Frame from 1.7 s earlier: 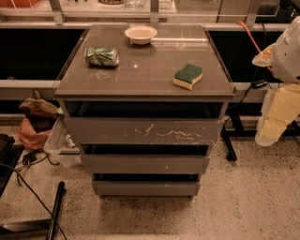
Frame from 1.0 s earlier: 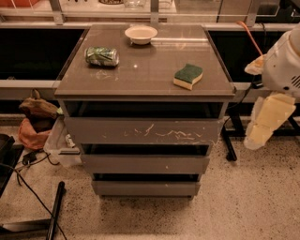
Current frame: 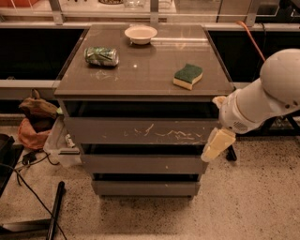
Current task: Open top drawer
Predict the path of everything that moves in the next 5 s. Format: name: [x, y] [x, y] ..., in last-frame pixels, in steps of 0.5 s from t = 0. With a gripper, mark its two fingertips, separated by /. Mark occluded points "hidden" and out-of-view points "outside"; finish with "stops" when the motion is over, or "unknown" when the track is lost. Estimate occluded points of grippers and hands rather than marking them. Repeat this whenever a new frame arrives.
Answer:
robot gripper: [214, 100]/[205, 159] [209, 101]/[199, 158] [198, 104]/[187, 156] [186, 107]/[175, 155] [180, 111]/[169, 158] [176, 112]/[165, 159] [174, 114]/[163, 161] [171, 115]/[162, 161] [165, 114]/[158, 158] [154, 112]/[153, 158] [151, 118]/[152, 164]

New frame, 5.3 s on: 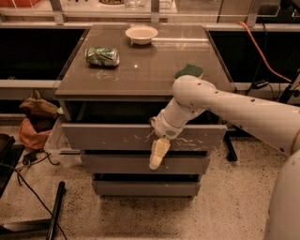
scratched gray drawer: [144, 113] [144, 113] [144, 115] [144, 118] [143, 120] [143, 120] [143, 120] [143, 120] [143, 120] [143, 123] [143, 125]
robot gripper: [151, 120]/[153, 167] [151, 121]/[153, 168] [152, 124]/[154, 174] [153, 130]/[156, 182] [155, 135]/[158, 191] [156, 131]/[160, 186] [157, 128]/[161, 181] [159, 124]/[162, 176] [162, 131]/[165, 178] [161, 135]/[164, 182] [159, 138]/[164, 186]

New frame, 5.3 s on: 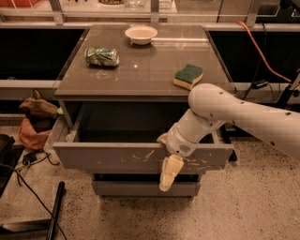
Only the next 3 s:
scratched gray drawer: [143, 127] [143, 128] [143, 130] [142, 135] [142, 138] stops
robot gripper: [158, 140]/[164, 189] [158, 143]/[164, 193] [158, 145]/[164, 197] [158, 151]/[164, 204] [161, 152]/[167, 205] [169, 139]/[177, 191] [196, 99]/[202, 152]

